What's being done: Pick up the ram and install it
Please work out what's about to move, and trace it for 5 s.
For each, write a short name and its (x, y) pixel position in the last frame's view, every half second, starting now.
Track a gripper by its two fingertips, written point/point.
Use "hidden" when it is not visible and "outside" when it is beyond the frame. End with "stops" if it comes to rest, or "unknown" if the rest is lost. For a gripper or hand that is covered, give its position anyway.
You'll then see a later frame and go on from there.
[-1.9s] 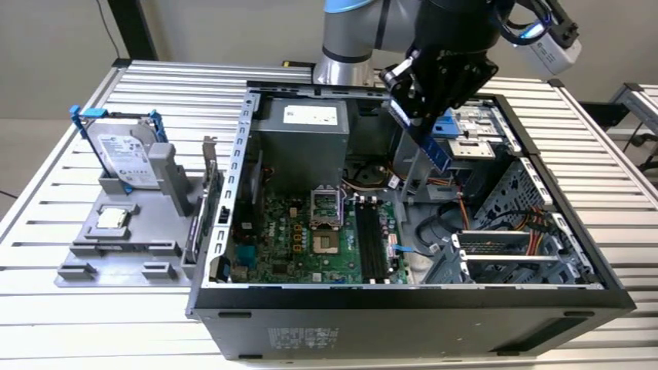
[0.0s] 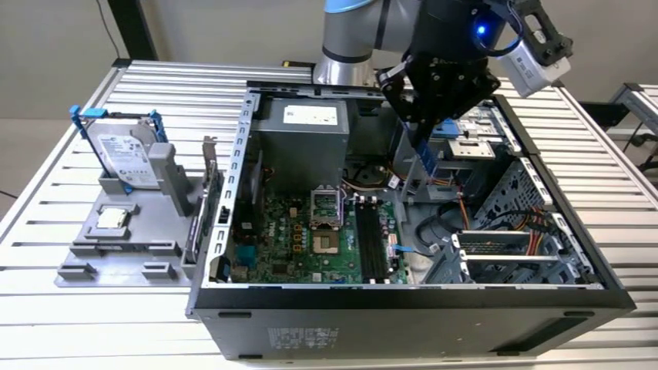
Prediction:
RAM stick: (417, 140) (416, 143) (414, 148) (413, 153) (411, 158) (409, 162) (408, 168) (408, 173) (407, 179) (406, 186) (405, 194)
gripper: (416, 144)/(416, 144) (414, 150)/(414, 150) (412, 155)/(412, 155) (411, 160)/(411, 160) (409, 165)/(409, 165) (408, 170)/(408, 170) (408, 175)/(408, 175) (409, 179)/(409, 179) (408, 185)/(408, 185) (407, 192)/(407, 192) (408, 204)/(408, 204)

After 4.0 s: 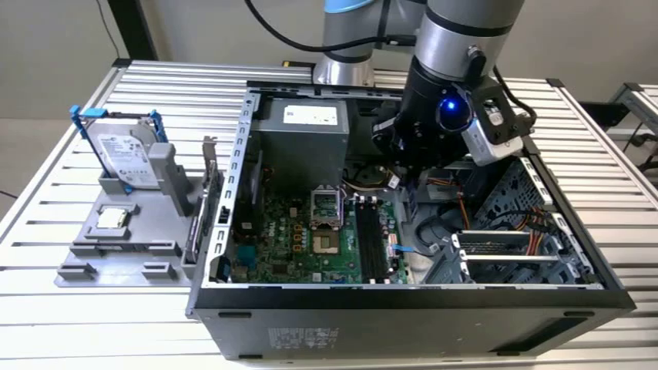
RAM stick: (407, 179) (406, 186) (405, 194) (405, 201) (403, 207) (402, 210) (400, 214) (398, 217) (396, 221) (393, 225) (389, 228)
gripper: (408, 185)/(408, 185) (407, 192)/(407, 192) (408, 204)/(408, 204) (406, 210)/(406, 210) (404, 211)/(404, 211) (402, 214)/(402, 214) (399, 217)/(399, 217) (398, 223)/(398, 223) (396, 227)/(396, 227) (392, 230)/(392, 230) (389, 232)/(389, 232)

